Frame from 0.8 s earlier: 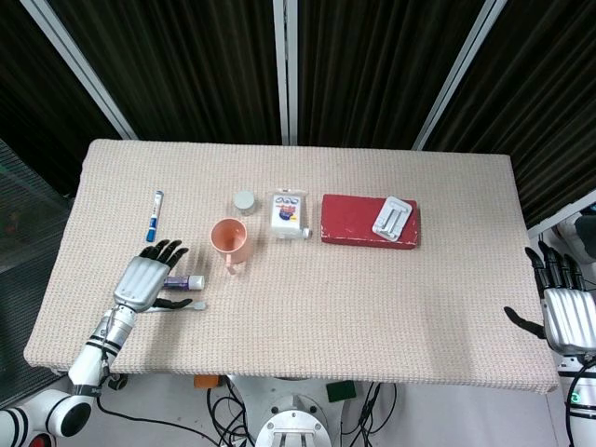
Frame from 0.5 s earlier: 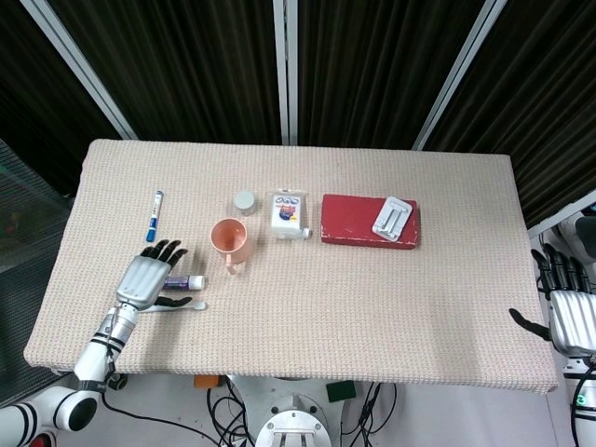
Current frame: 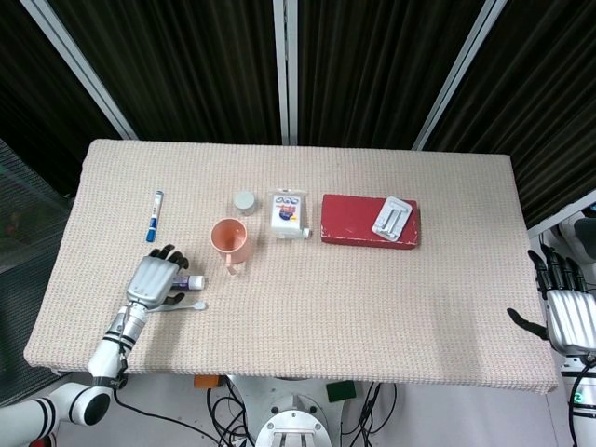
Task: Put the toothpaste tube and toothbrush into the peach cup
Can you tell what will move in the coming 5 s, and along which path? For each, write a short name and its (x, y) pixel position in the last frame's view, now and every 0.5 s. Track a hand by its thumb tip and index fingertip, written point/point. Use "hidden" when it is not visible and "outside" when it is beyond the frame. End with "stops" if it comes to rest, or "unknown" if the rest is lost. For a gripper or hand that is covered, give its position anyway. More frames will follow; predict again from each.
purple toothpaste tube: (175, 282) (176, 280) (173, 273) (162, 233) (194, 210) (217, 215) (224, 220) (230, 230) (232, 238) (232, 246) (232, 246)
left robot hand: (184, 294)/(187, 265) (184, 289)/(187, 267) (181, 278)/(182, 260) (166, 237)/(157, 217) (194, 213)/(185, 195) (222, 217)/(213, 199) (224, 226)/(219, 205) (232, 232)/(223, 210) (227, 230)/(220, 214) (221, 226)/(215, 214) (190, 225)/(183, 208)
right robot hand: (508, 309)/(528, 250) (509, 309)/(530, 250) (511, 308)/(532, 250) (512, 305)/(536, 247) (514, 303)/(538, 245) (515, 303)/(541, 245) (513, 305)/(538, 247) (514, 305)/(538, 248) (514, 304)/(538, 247) stops

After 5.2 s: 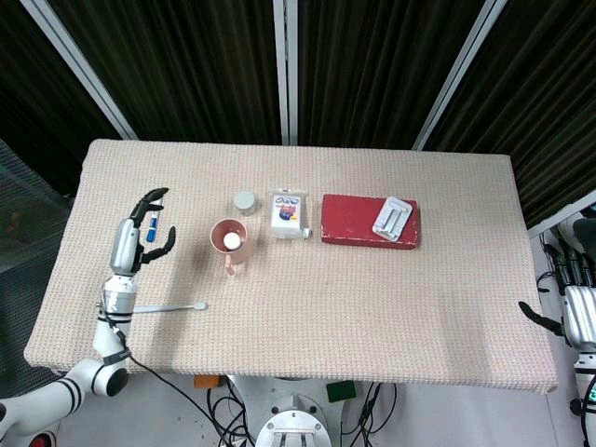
white toothbrush: (167, 307) (167, 307) (167, 307) (167, 307) (167, 307) (166, 307) (166, 293) (177, 248) (204, 189) (230, 209) (237, 229)
left robot hand: (173, 226)/(164, 207) (140, 298)/(141, 277) (163, 309)/(165, 291) (172, 314)/(173, 299) (168, 311)/(170, 302) (166, 309)/(168, 302) (164, 295)/(167, 288) (175, 252)/(179, 244) (205, 197)/(210, 189) (231, 216)/(235, 208) (230, 221)/(237, 213)

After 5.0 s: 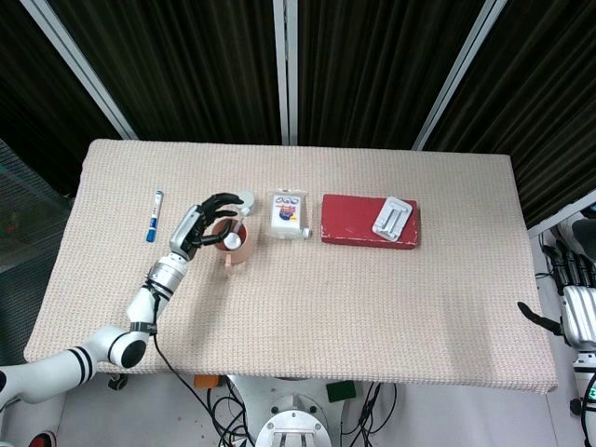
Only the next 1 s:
left robot hand: (230, 221)/(237, 213) (210, 221)/(214, 204) (113, 283)/(102, 236)
right robot hand: (518, 303)/(544, 246) (519, 303)/(544, 246) (518, 318)/(540, 262)

